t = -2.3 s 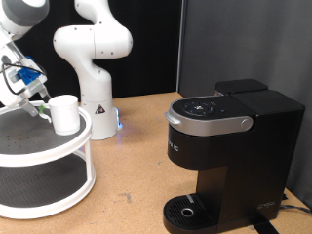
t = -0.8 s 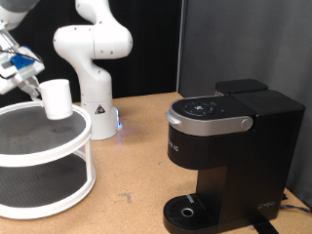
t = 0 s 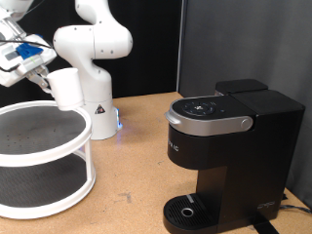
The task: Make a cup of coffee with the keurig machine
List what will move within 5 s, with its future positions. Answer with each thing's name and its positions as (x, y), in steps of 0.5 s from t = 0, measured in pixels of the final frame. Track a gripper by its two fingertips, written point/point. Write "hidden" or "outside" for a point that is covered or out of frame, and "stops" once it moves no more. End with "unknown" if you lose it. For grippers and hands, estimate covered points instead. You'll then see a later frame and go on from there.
white mug: (65, 90) (88, 99) (106, 110) (114, 121) (129, 139) (131, 154) (137, 166) (147, 171) (157, 177) (168, 182) (179, 186)
robot gripper: (46, 86)/(49, 82) (67, 95)/(70, 91) (85, 104)/(89, 100) (93, 115)/(97, 111) (109, 134)/(113, 130) (112, 148)/(116, 144) (118, 160)/(122, 155) (128, 166)/(132, 161) (137, 172)/(141, 167) (148, 176)/(152, 172) (160, 180)/(163, 175)

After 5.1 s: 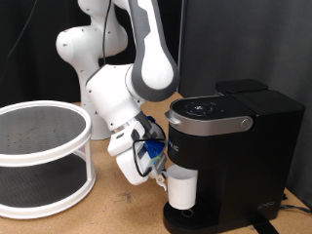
white mug: (181, 187) (183, 190) (184, 193) (185, 195) stops
robot gripper: (162, 181)/(166, 176) (156, 182)/(162, 171) (151, 183)/(159, 166) (145, 181)/(155, 160) (139, 167)/(150, 148) (135, 149)/(147, 131) (134, 118)/(146, 104) (133, 86)/(146, 74) (149, 65)/(162, 54) (181, 31)/(197, 15) (189, 39)/(202, 21)

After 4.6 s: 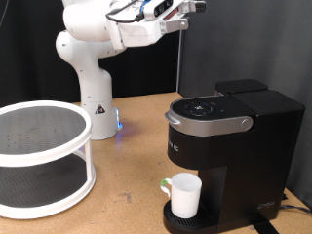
robot gripper: (188, 23)/(204, 6) (190, 43)/(201, 25) (192, 60)/(195, 42) (202, 43)/(197, 39) (203, 41)/(193, 39) (209, 40)/(193, 40) (215, 46)/(194, 44) (219, 63)/(197, 56) (217, 84)/(195, 75) (212, 95)/(193, 88) (206, 101)/(193, 96)

